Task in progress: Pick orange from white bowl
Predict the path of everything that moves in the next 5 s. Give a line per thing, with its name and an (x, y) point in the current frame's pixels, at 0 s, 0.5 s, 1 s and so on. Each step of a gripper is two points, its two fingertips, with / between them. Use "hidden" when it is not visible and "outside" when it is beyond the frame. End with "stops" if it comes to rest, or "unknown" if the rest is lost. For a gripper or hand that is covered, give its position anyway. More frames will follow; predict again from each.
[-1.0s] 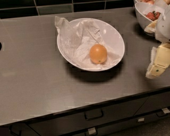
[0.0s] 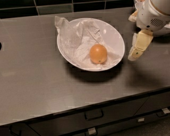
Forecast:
robot gripper: (131, 59)/(129, 19) (120, 53)/(118, 16) (119, 53)/(117, 16) (111, 54)/(109, 19) (105, 55)/(103, 22) (103, 57)/(101, 25) (103, 57)/(101, 27) (103, 58)/(102, 28) (103, 59)/(102, 28) (101, 61)/(101, 34) (99, 62)/(99, 42)

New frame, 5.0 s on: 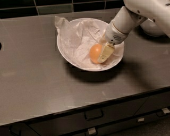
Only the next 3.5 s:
orange: (98, 54) (98, 54) (99, 54) (98, 54) (97, 53) (97, 53) (99, 50) (100, 47)
robot gripper: (99, 62)/(99, 42) (99, 63)/(99, 45) (99, 64)/(98, 47) (97, 64)/(97, 48) (96, 64)/(97, 48) (96, 64)/(97, 47) (98, 61)/(98, 44) (100, 58)/(100, 40)

